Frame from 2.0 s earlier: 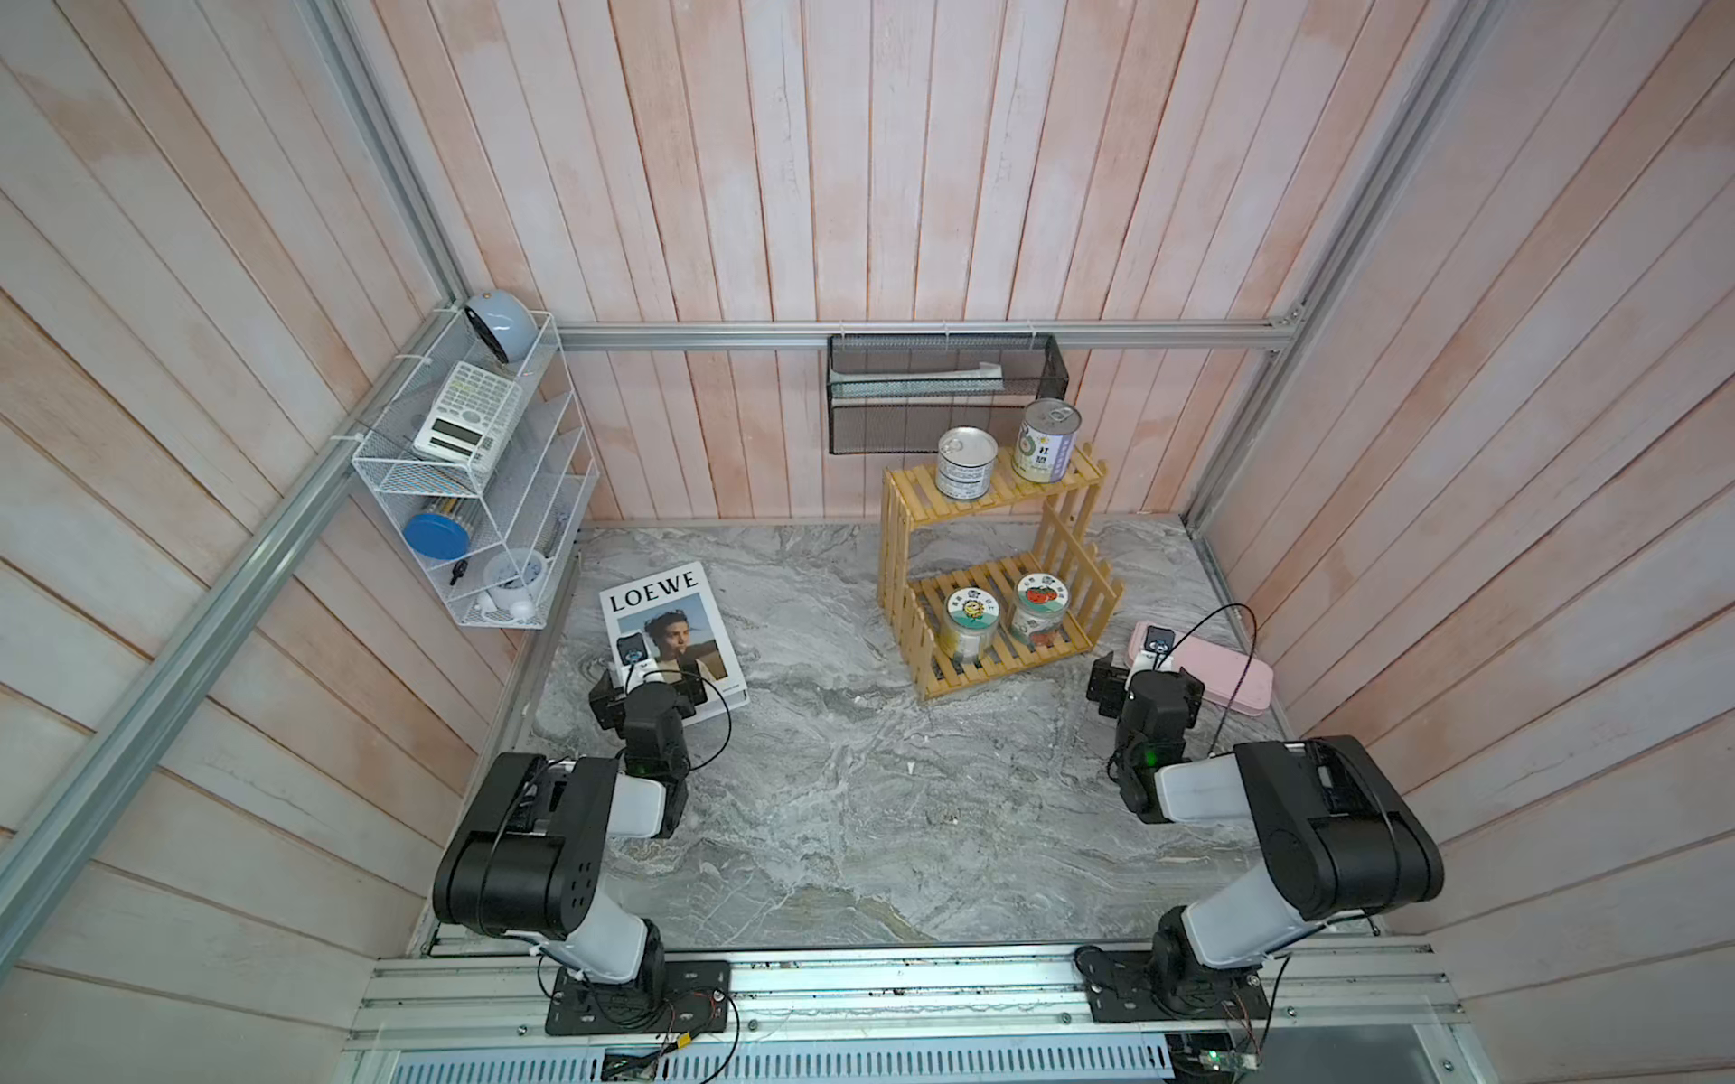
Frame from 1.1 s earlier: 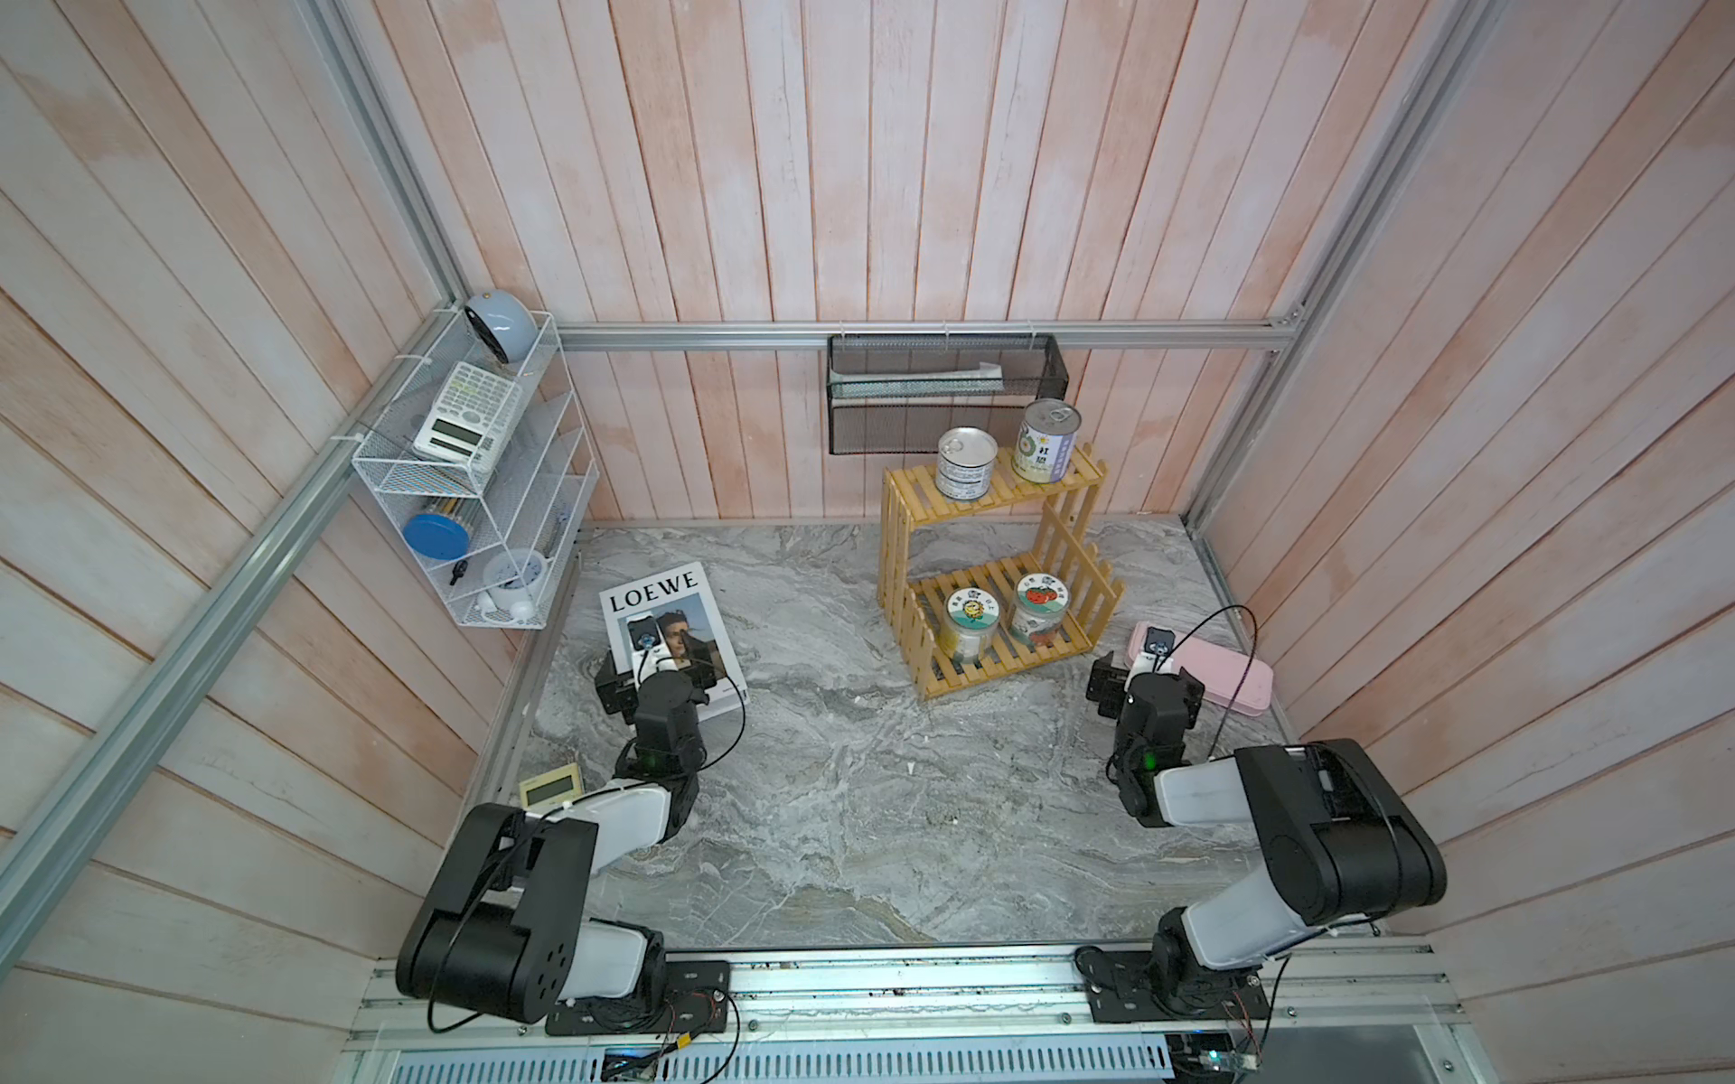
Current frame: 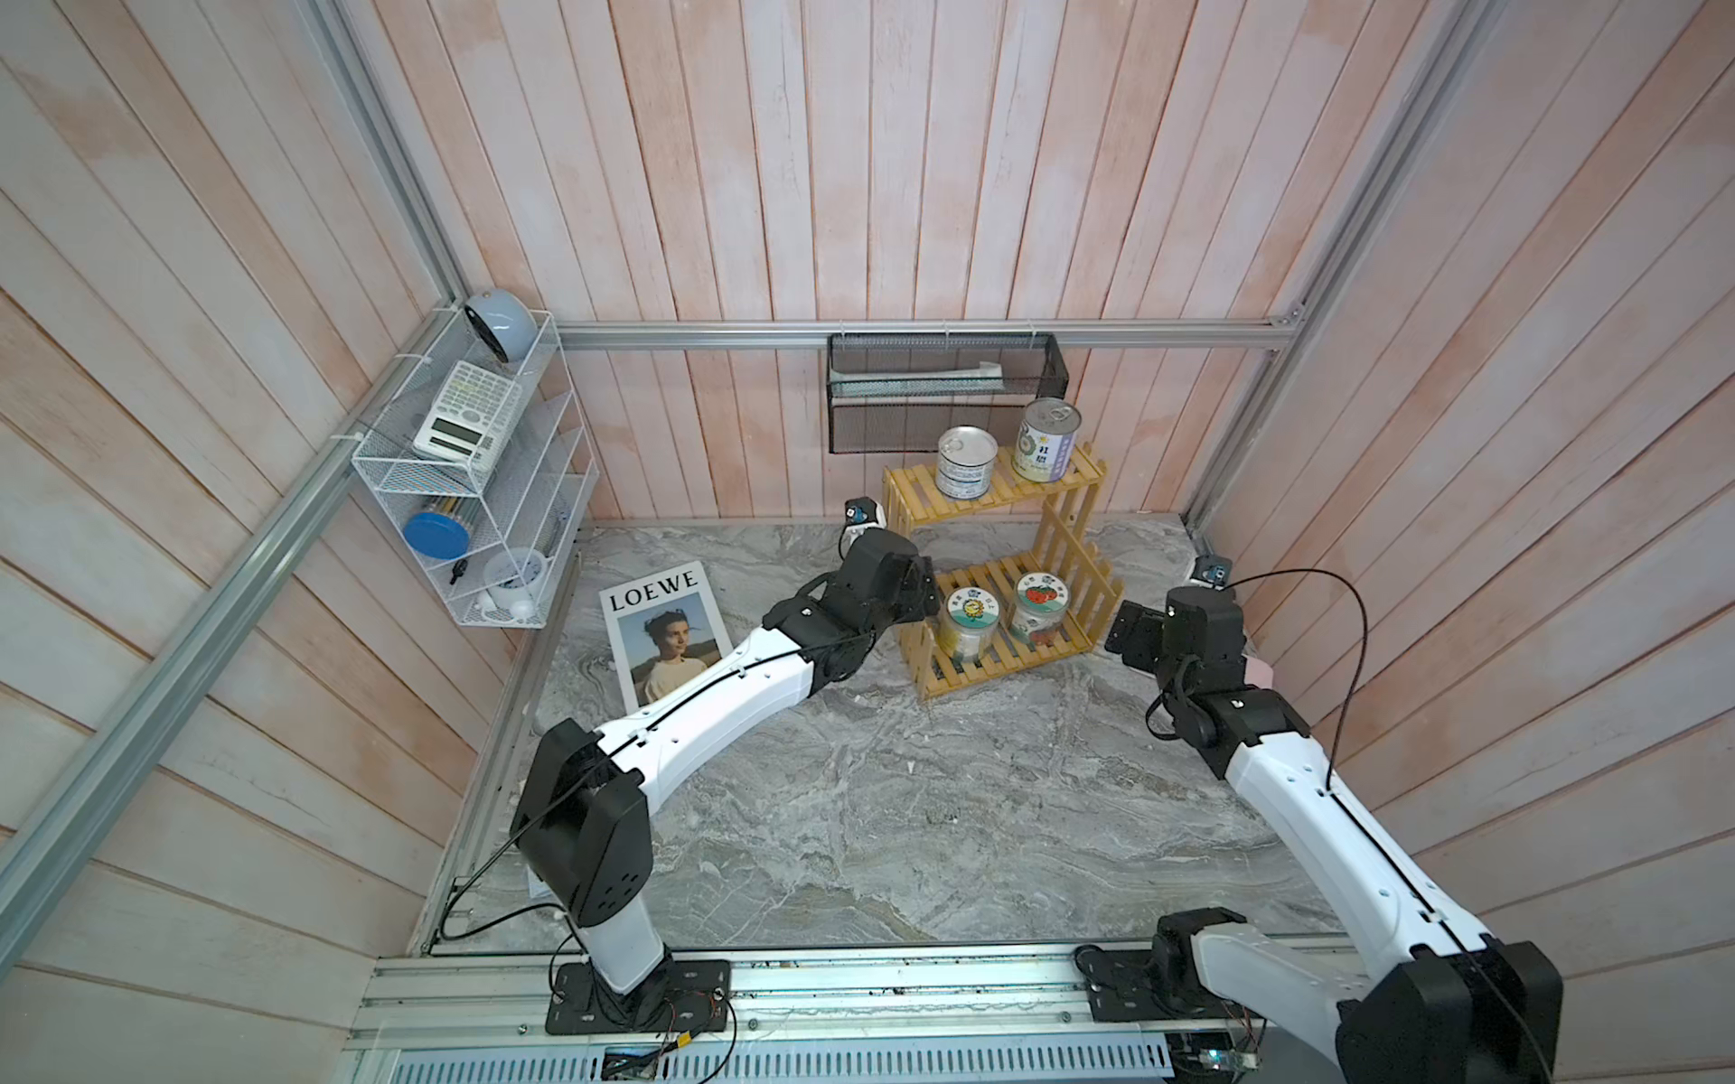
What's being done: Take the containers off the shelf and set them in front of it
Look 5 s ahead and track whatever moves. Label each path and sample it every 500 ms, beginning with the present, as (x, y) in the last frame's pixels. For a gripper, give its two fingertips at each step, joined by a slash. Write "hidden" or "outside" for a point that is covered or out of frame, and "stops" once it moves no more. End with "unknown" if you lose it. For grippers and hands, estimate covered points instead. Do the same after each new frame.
wooden two-tier shelf: (995, 569) (995, 569) (995, 569) (996, 570) (998, 574) (994, 584) (979, 591) (967, 591) (942, 605) (929, 616) (927, 618)
white tin can: (965, 463) (965, 463) (965, 463) (965, 464) (967, 469) (962, 478) (945, 482) (934, 482) (907, 496) (891, 510) (889, 512)
purple-labelled tin can: (1046, 439) (1046, 439) (1046, 439) (1047, 441) (1053, 452) (1055, 468) (1039, 474) (1026, 472) (999, 488) (986, 502) (984, 504)
jar with green and yellow lid: (971, 623) (971, 623) (971, 623) (970, 624) (966, 629) (955, 640) (939, 645) (929, 645) (904, 661) (888, 673) (886, 675)
jar with red tomato lid: (1038, 607) (1038, 607) (1038, 607) (1038, 608) (1036, 618) (1029, 636) (1015, 642) (1004, 642) (982, 659) (969, 673) (968, 675)
robot's left gripper: (870, 581)/(930, 572) (884, 609)/(931, 598) (892, 614)/(928, 606) (907, 615)/(926, 610) (905, 611)/(914, 609) (889, 618)/(895, 617) (869, 624)/(875, 622) (860, 622)/(866, 621) (832, 639)/(838, 637) (814, 652)/(820, 650) (805, 655)/(820, 650)
robot's right gripper: (1127, 611)/(1202, 633) (1117, 627)/(1191, 648) (1113, 628)/(1187, 650) (1115, 628)/(1188, 651) (1114, 629)/(1186, 652) (1083, 604)/(1150, 622) (1072, 621)/(1102, 630) (1063, 628)/(1073, 630) (1040, 645)/(1050, 646) (1026, 664)/(1036, 665) (1024, 666)/(1037, 668)

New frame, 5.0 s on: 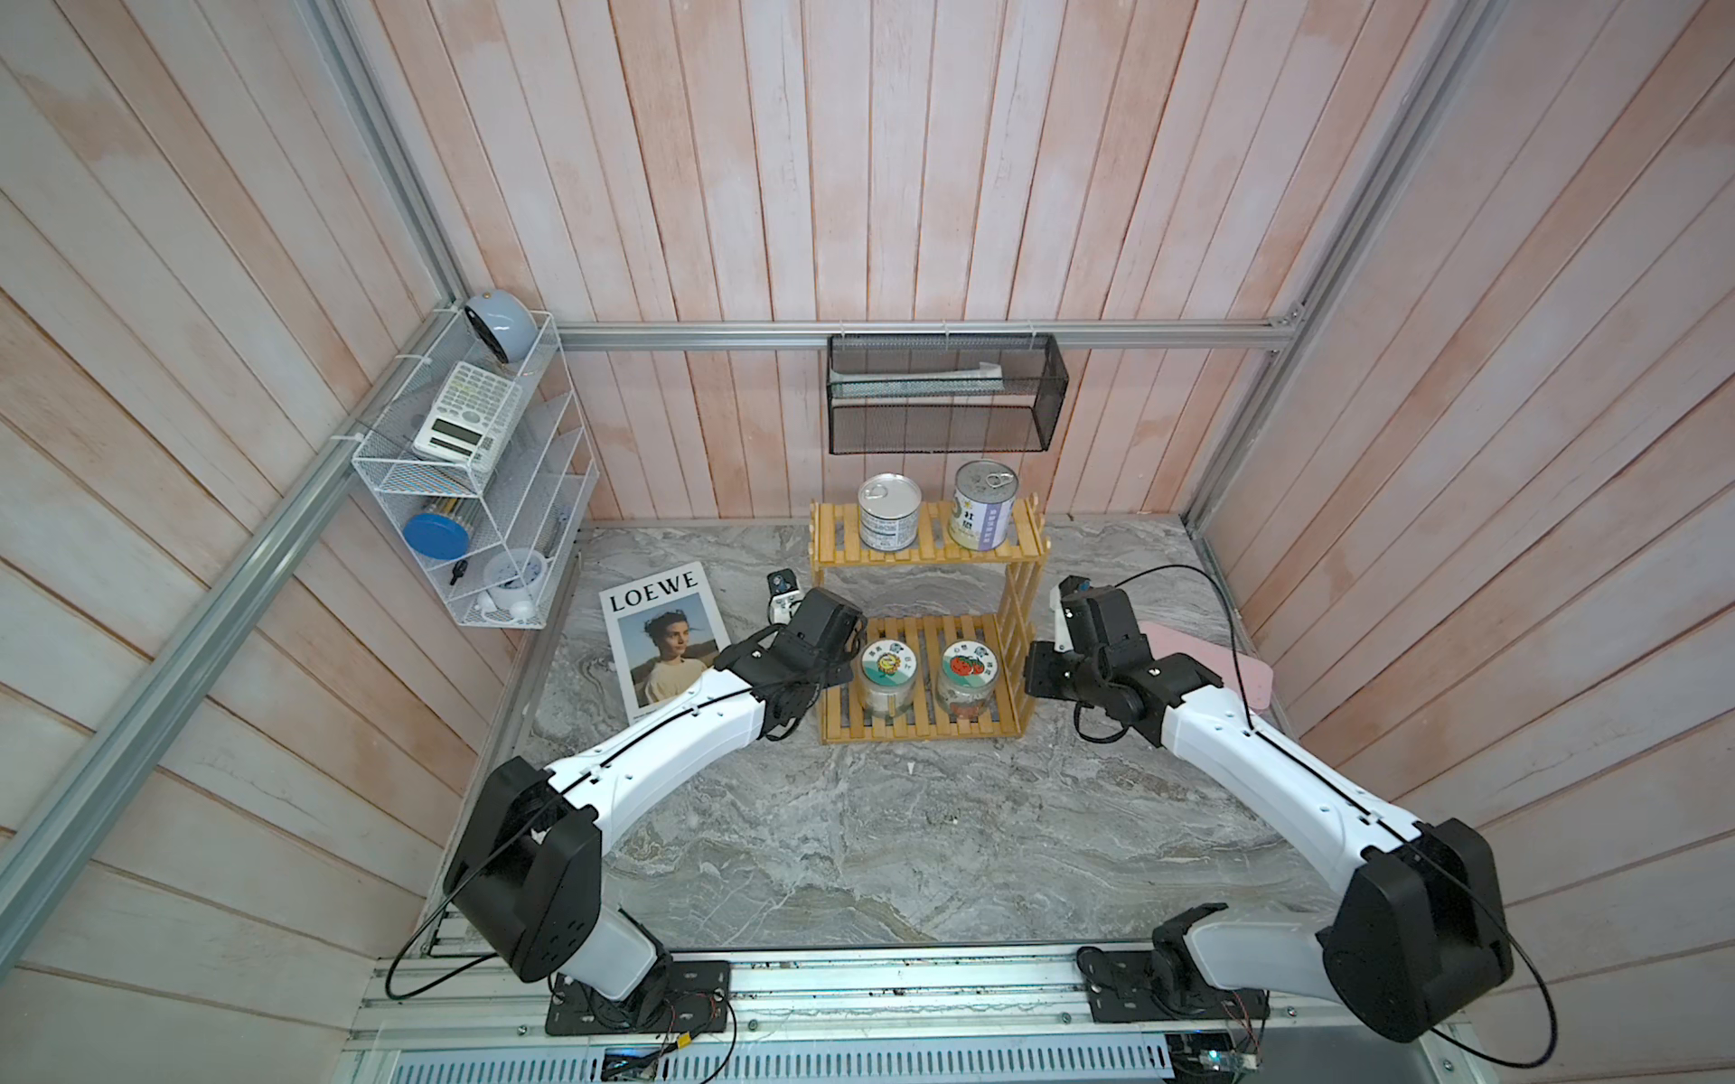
purple-labelled tin can: (984, 504) (984, 504) (984, 504) (984, 504) (984, 504) (984, 504) (980, 500) (985, 512) (1007, 623) (1008, 740) (1003, 775)
robot's left gripper: (807, 654)/(820, 651) (770, 667)/(826, 651) (748, 655)/(819, 636) (743, 640)/(817, 626) (750, 635)/(823, 624) (754, 631)/(826, 620) stops
robot's right gripper: (1025, 666)/(1036, 668) (1013, 694)/(1058, 700) (1029, 667)/(1099, 670) (1011, 559)/(1081, 548) (967, 510)/(1030, 494) (949, 504)/(1010, 487) (946, 499)/(995, 485) (948, 509)/(998, 493) (991, 606)/(1046, 580) (983, 758)/(1032, 731) (979, 784)/(1029, 762)

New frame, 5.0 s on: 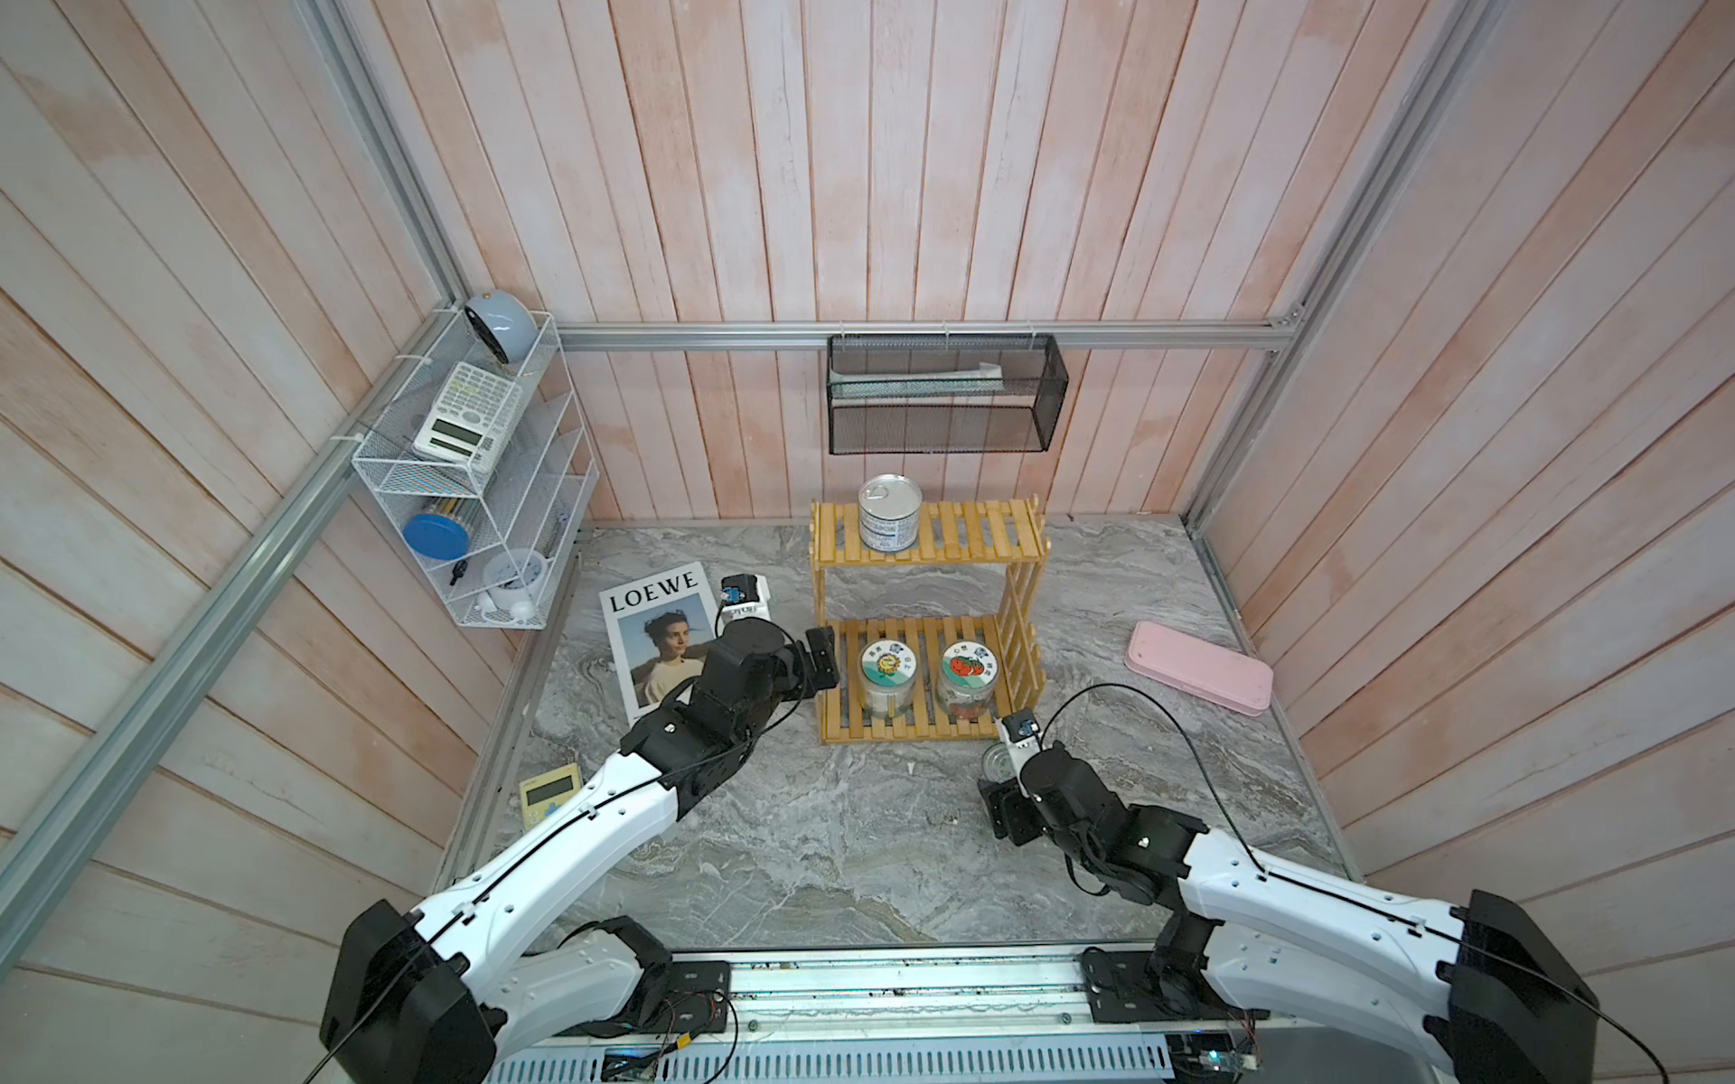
robot's left gripper: (763, 643)/(831, 632) (759, 645)/(828, 634) (758, 646)/(827, 634) (759, 633)/(831, 626) (804, 531)/(882, 541) (835, 497)/(914, 510) (846, 486)/(924, 498) (855, 495)/(932, 505) (854, 501)/(930, 512) (864, 501)/(924, 507) (857, 499)/(918, 505)
robot's right gripper: (979, 785)/(1029, 763) (977, 785)/(1025, 766) (972, 785)/(1029, 765) (983, 766)/(1046, 746) (993, 744)/(1059, 722) (1006, 736)/(1072, 720) stops

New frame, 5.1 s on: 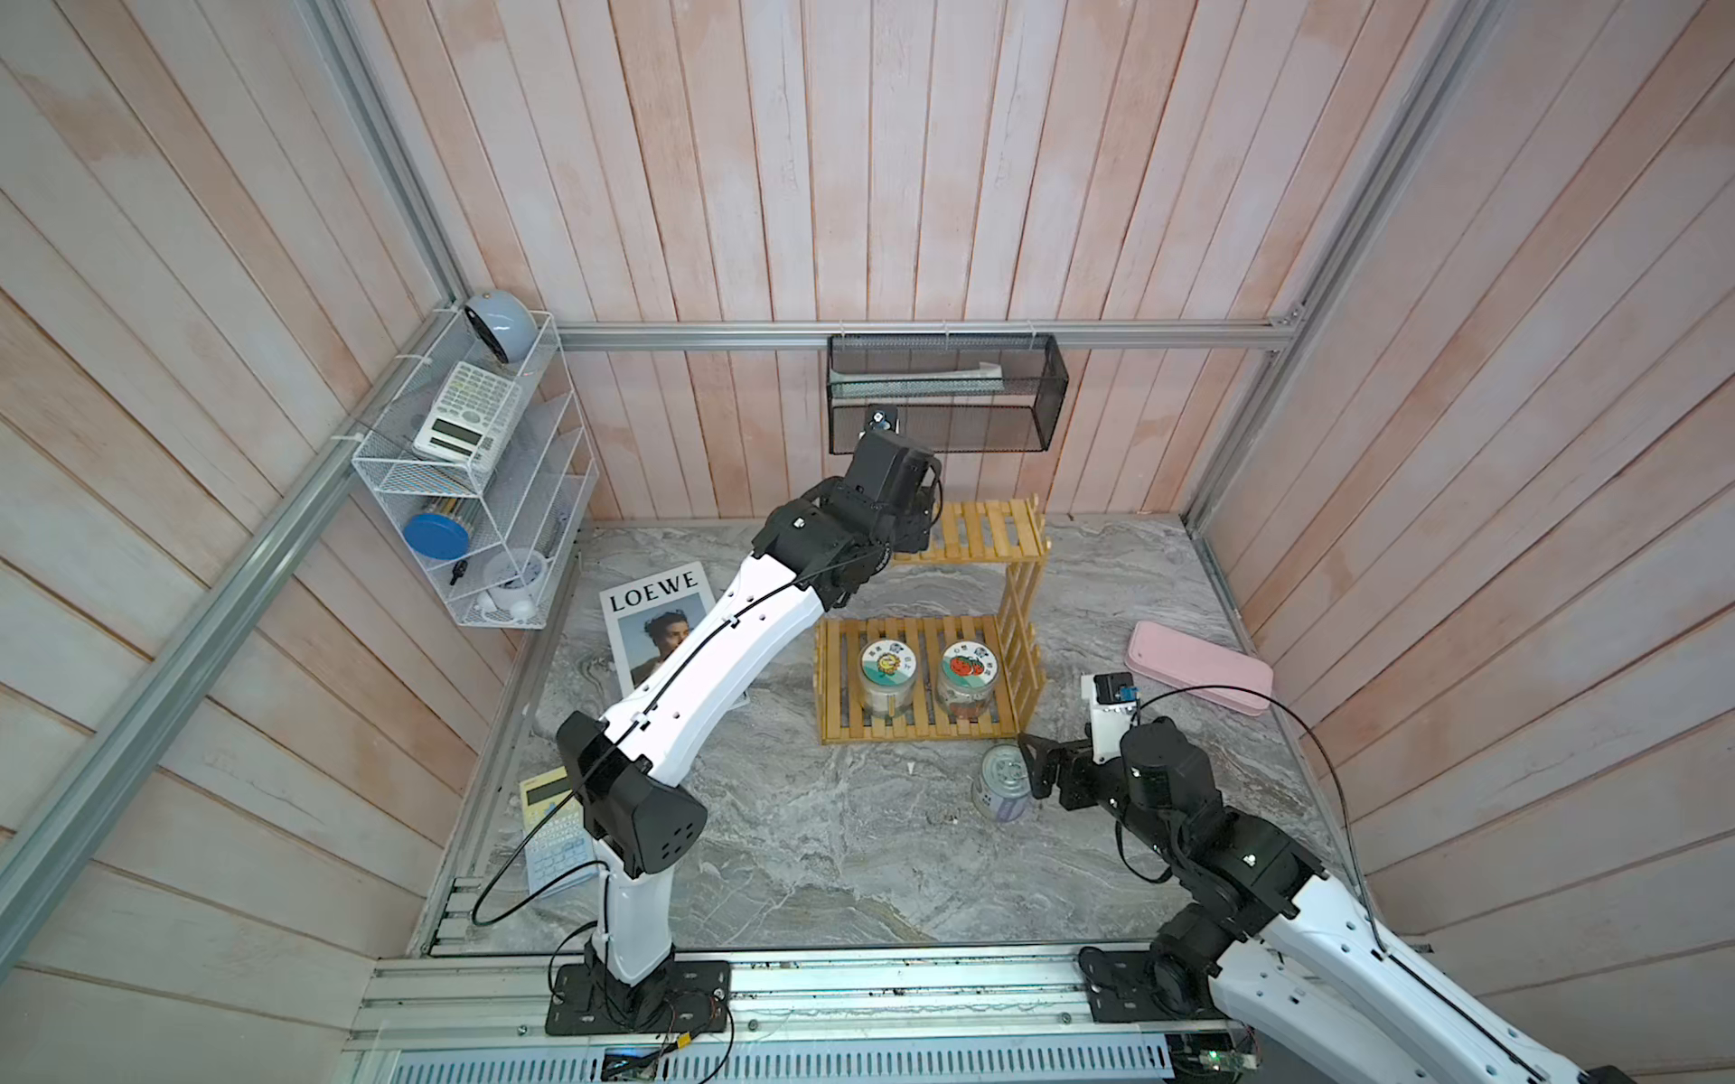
white tin can: hidden hidden (895, 648) (895, 715) (893, 752) (890, 771) stops
robot's left gripper: (853, 497)/(915, 503) (851, 540)/(915, 550) (862, 639)/(926, 658) (865, 715)/(922, 738) (869, 741)/(922, 765) (868, 754)/(919, 779) (866, 762)/(916, 786) (864, 760)/(917, 787) (856, 751)/(921, 782) (836, 718)/(906, 742) (801, 706)/(871, 721)
robot's right gripper: (1020, 738)/(1085, 728) (1025, 734)/(1090, 726) (1022, 731)/(1086, 723) (1028, 735)/(1091, 727) (1025, 738)/(1088, 730) (1019, 738)/(1080, 730) (1011, 741)/(1070, 732) (999, 745)/(1057, 735) (966, 705)/(1027, 691) (936, 675)/(1003, 666) (932, 668)/(1000, 664)

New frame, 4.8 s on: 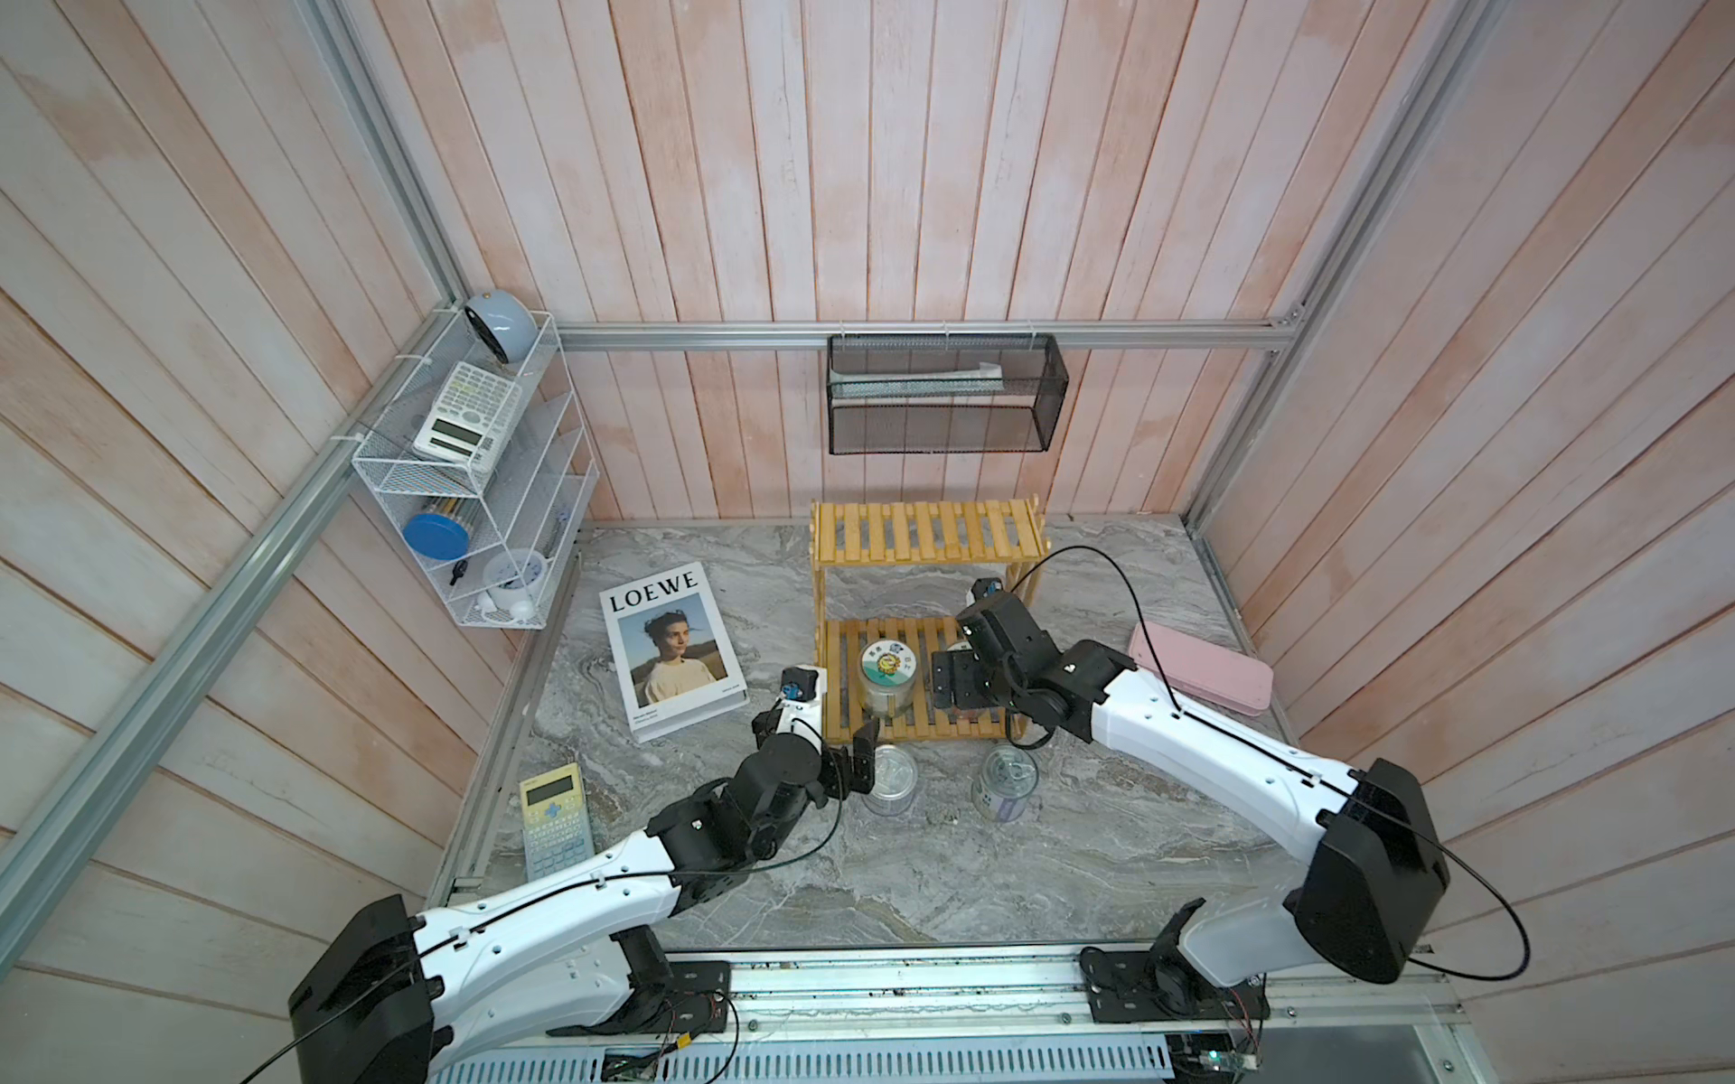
jar with red tomato lid: (968, 675) hidden hidden hidden hidden (968, 664) (979, 675) (992, 753) (1006, 832) (1017, 848) (1020, 852)
robot's right gripper: (934, 673)/(1002, 667) (933, 664)/(1001, 663) (932, 669)/(998, 668) (935, 676)/(995, 676) (938, 674)/(999, 673) (941, 658)/(1004, 658) (950, 688)/(1017, 677) (968, 790)/(1030, 759) (981, 855)/(1041, 817) (991, 873)/(1051, 838) (991, 875)/(1051, 845)

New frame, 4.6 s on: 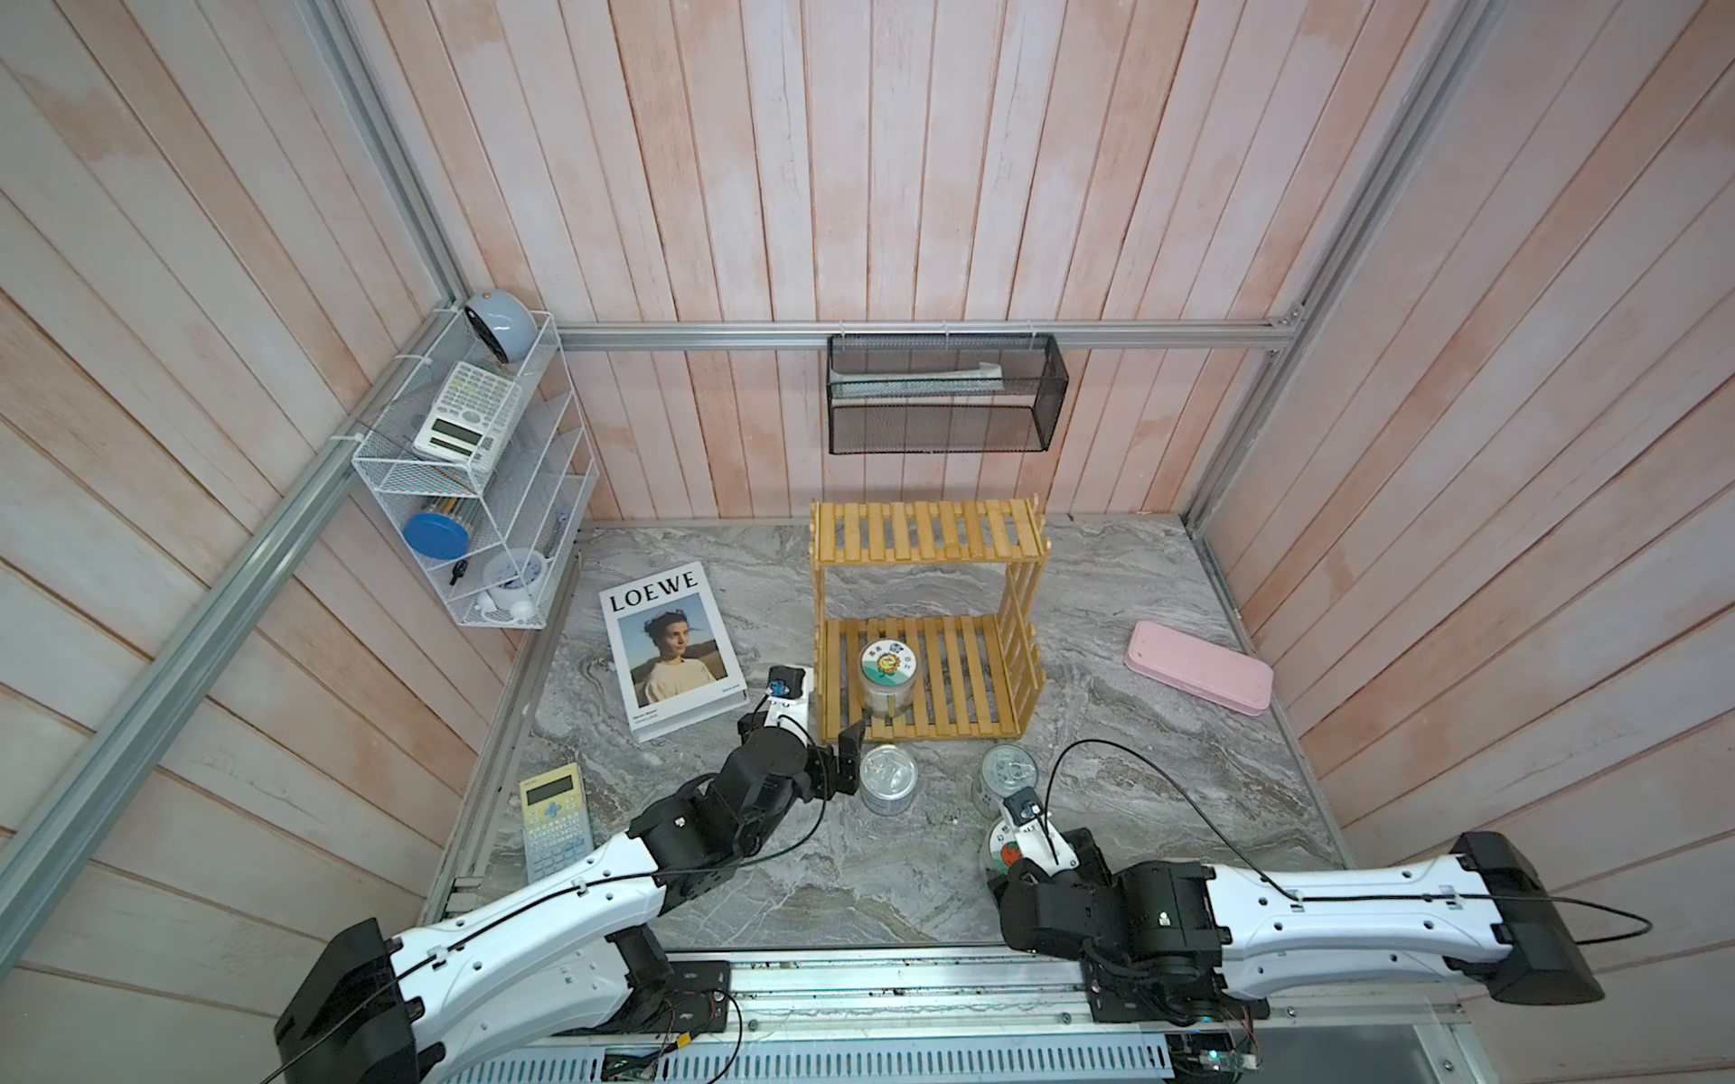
robot's left gripper: (793, 712)/(863, 726) (794, 712)/(864, 727) (801, 705)/(871, 720) (843, 681)/(916, 703) (865, 660)/(935, 677) (854, 655)/(922, 660) (854, 661)/(920, 663) (854, 665)/(920, 666) (858, 664)/(917, 665) (859, 659)/(918, 660) (868, 652)/(934, 658)
robot's right gripper: (990, 874)/(1050, 840) (991, 874)/(1052, 845) (997, 864)/(1066, 836) (1007, 838)/(1077, 813) (1036, 806)/(1104, 794) (1020, 798)/(1081, 789) stops

